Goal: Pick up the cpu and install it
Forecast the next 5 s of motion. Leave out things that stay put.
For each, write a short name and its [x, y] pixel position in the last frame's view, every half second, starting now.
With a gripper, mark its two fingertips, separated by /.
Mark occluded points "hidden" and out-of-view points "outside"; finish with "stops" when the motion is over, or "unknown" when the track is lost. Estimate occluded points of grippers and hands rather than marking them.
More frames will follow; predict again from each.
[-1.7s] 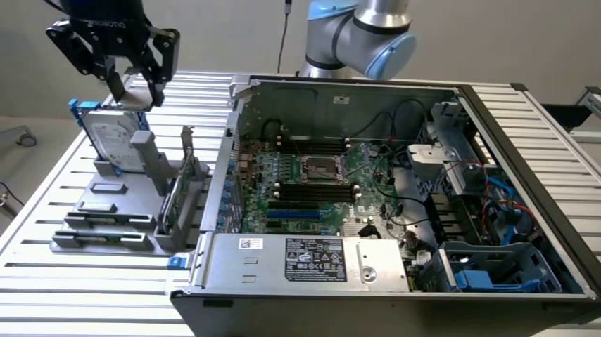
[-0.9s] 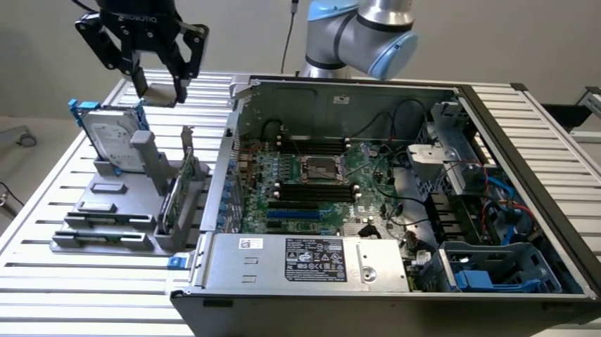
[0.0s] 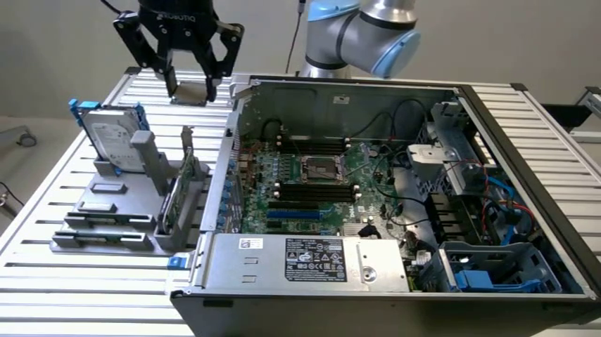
silver square CPU chip: [190, 94] [208, 92] [224, 89] [242, 87] [259, 86] [275, 88] [290, 91] [305, 93] [315, 95] stops
gripper: [212, 100]/[179, 97] [229, 98]/[197, 95] [245, 95]/[213, 92] [260, 93]/[229, 90] [276, 93]/[246, 90] [291, 95]/[261, 92] [306, 98]/[277, 95] [321, 100]/[292, 97] [330, 101]/[302, 99] stops

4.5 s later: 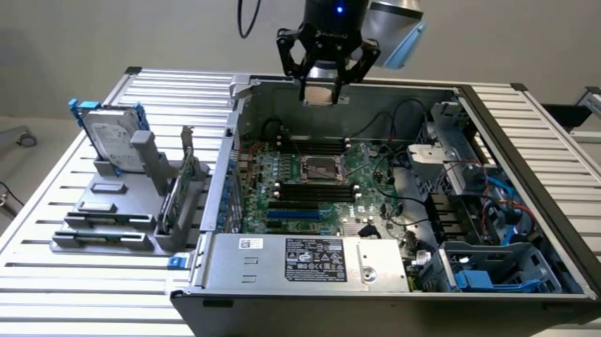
silver square CPU chip: [317, 95] [319, 96] [322, 98] [327, 100] [329, 101] stops
gripper: [331, 101]/[303, 99] [332, 102]/[305, 100] [334, 103]/[306, 102] [340, 105]/[313, 104] [342, 107]/[316, 106] stops

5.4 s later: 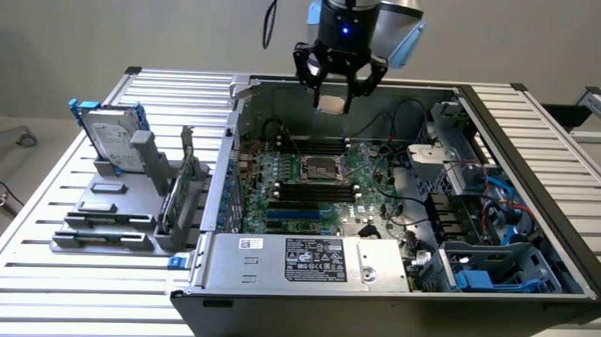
silver square CPU chip: [332, 105] [332, 105] [332, 106] [332, 108] [332, 109] [333, 110] [333, 112] [333, 113] [333, 115] stops
gripper: [344, 110]/[318, 106] [344, 112]/[319, 106] [345, 113]/[320, 106] [345, 115]/[321, 106] [345, 117]/[322, 107] [345, 119]/[324, 108] [345, 121]/[325, 108] [345, 123]/[326, 110] [344, 124]/[327, 110] stops

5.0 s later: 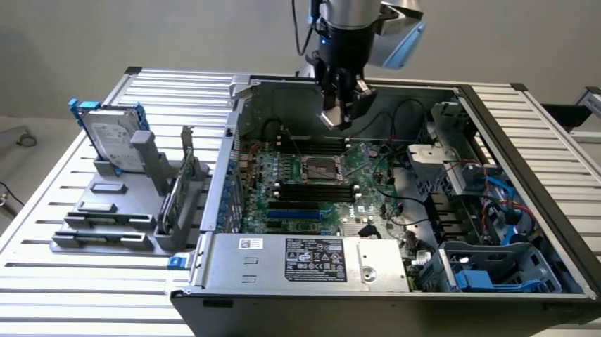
silver square CPU chip: [334, 118] [334, 121] [334, 123] [334, 126] [334, 129] [333, 130] [332, 132] [328, 135] [322, 139] [321, 143] [321, 146]
gripper: [344, 128]/[330, 113] [343, 131]/[331, 116] [342, 135]/[332, 119] [341, 139]/[333, 122] [339, 141]/[334, 124] [338, 143]/[334, 126] [336, 144]/[333, 127] [331, 148]/[329, 131] [326, 151]/[324, 135] [325, 155]/[324, 138] [324, 159]/[323, 142]

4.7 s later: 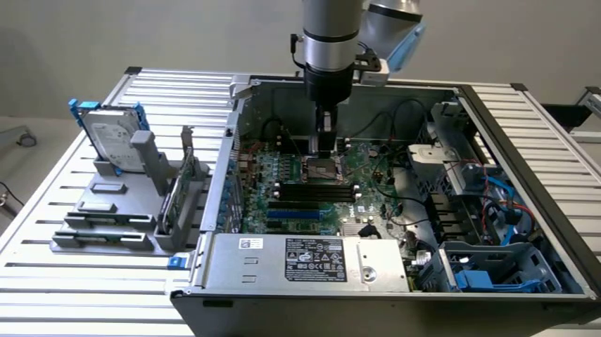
silver square CPU chip: [321, 144] [321, 148] [321, 151] [320, 155] [320, 158] [320, 160] stops
gripper: [324, 157]/[324, 140] [324, 160]/[323, 143] [324, 163]/[323, 147] [324, 167]/[323, 150] [324, 170]/[323, 153] [323, 171]/[323, 154] [323, 173]/[322, 157] stops

